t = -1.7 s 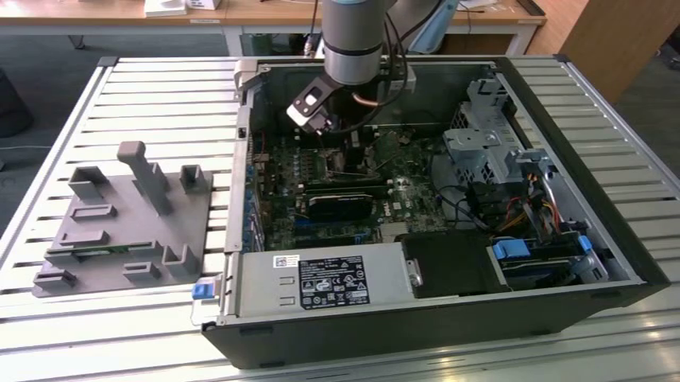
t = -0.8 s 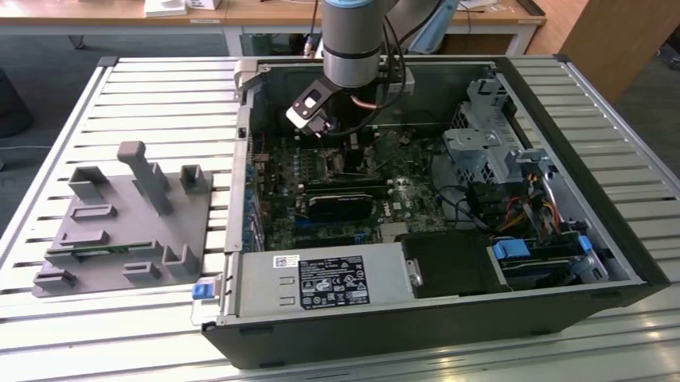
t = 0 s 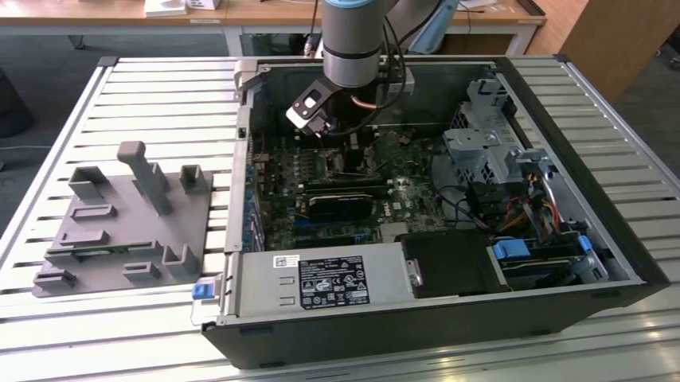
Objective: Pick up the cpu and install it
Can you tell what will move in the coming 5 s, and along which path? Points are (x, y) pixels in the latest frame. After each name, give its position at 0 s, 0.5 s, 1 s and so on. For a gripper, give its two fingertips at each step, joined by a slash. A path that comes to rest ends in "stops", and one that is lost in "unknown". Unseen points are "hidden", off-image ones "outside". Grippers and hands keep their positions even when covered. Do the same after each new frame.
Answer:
gripper: (349, 181)/(346, 163) (349, 181)/(346, 163) (350, 182)/(346, 161) (350, 181)/(346, 160) (350, 178)/(346, 157) (350, 174)/(347, 158) (349, 168)/(348, 161) (348, 163)/(348, 163) stops

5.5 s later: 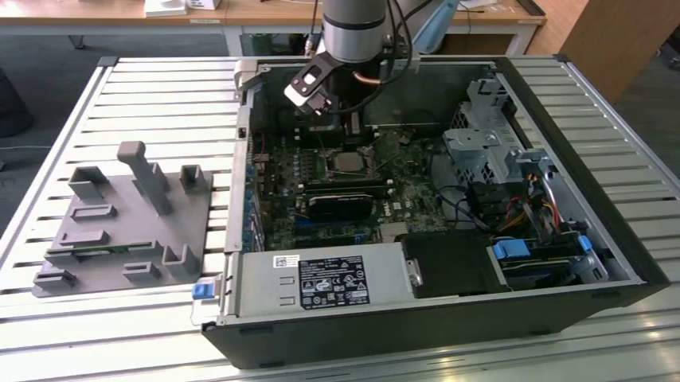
gripper: (349, 158)/(349, 158) (349, 157)/(349, 157) (349, 157)/(349, 156) (349, 155)/(349, 155) (349, 153)/(349, 153) (350, 151)/(350, 151) (350, 150)/(350, 150) (350, 148)/(350, 148) (350, 146)/(350, 146) (350, 141)/(350, 141) (351, 138)/(351, 138)

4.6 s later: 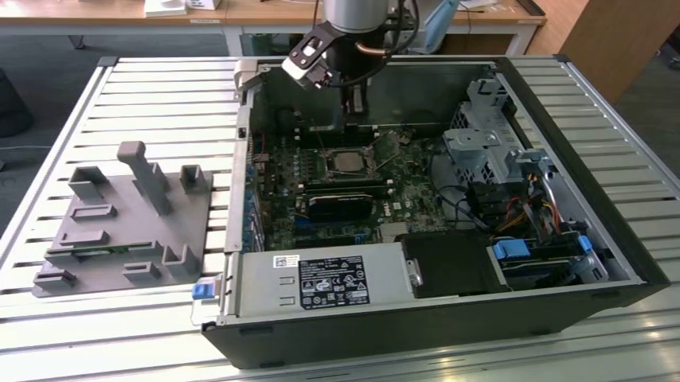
gripper: (351, 140)/(351, 140) (350, 139)/(350, 138) (351, 143)/(351, 143) (353, 144)/(353, 143) (361, 143)/(361, 143) (366, 143)/(366, 143) (367, 143)/(367, 143) (367, 143)/(367, 143) (369, 144)/(369, 143) (374, 144)/(374, 144) (378, 144)/(378, 144)

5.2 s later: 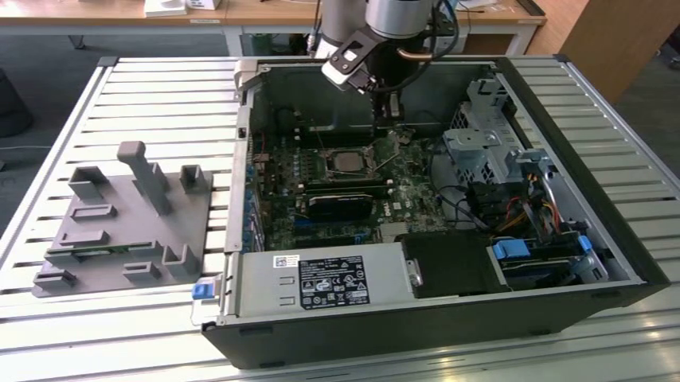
gripper: (381, 145)/(381, 144) (385, 144)/(385, 144) (388, 143)/(388, 143) (390, 143)/(390, 143) (392, 142)/(392, 142) (396, 142)/(396, 142) (398, 142)/(398, 141) (401, 141)/(401, 141) (404, 141)/(404, 141) stops

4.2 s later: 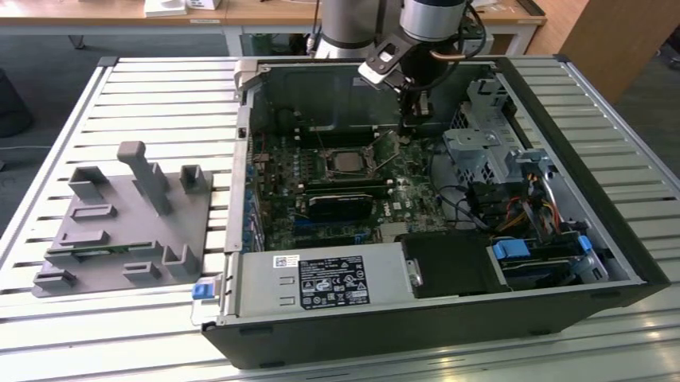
gripper: (404, 142)/(404, 141) (406, 143)/(406, 143) (406, 145)/(406, 145) (406, 146)/(406, 146) (403, 146)/(403, 146) (401, 147)/(400, 146) (398, 147)/(398, 146) (394, 147)/(394, 147) (390, 147)/(390, 147) stops

